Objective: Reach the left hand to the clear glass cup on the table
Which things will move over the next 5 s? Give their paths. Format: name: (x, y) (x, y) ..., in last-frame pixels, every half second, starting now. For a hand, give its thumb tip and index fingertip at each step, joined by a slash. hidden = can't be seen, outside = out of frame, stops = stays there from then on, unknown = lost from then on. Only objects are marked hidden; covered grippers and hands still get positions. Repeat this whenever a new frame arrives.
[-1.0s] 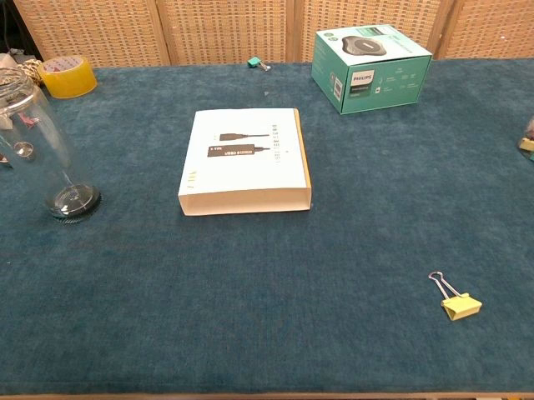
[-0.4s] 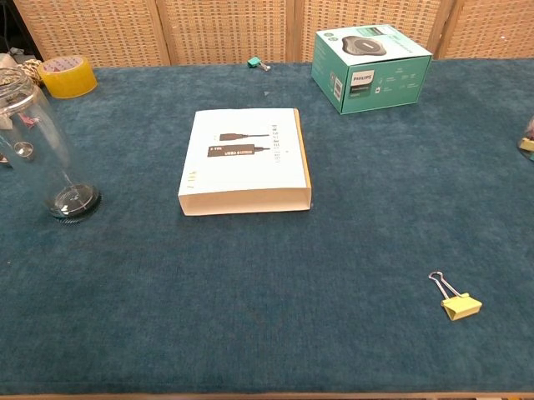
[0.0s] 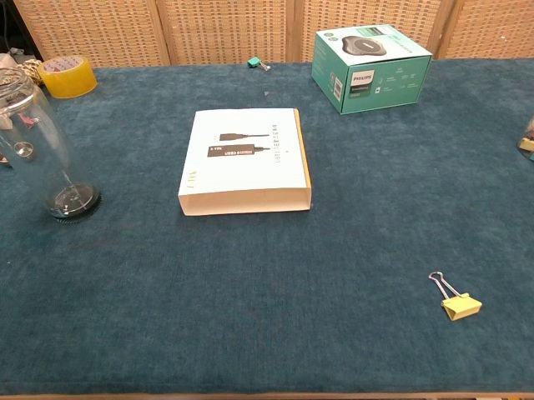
metal tea strainer: (23, 151) (23, 151) (23, 151) (23, 151) (23, 150) (16, 143) hidden hidden hidden (2, 57) (6, 73)
left robot hand: outside outside (2, 151)/(13, 130) (8, 153)/(18, 138) (8, 153)/(19, 139) (3, 143)/(13, 131) outside outside outside outside outside

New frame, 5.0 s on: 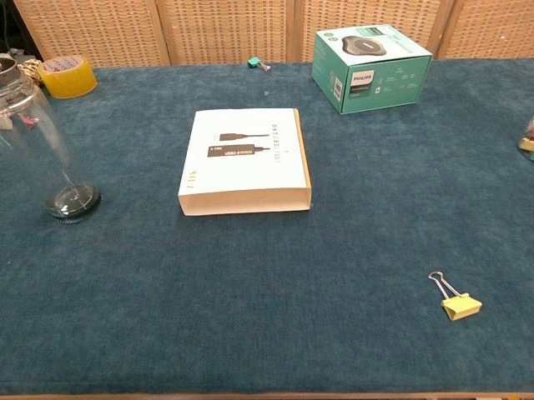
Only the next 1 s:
metal tea strainer: (6, 72) (9, 85) (11, 88)

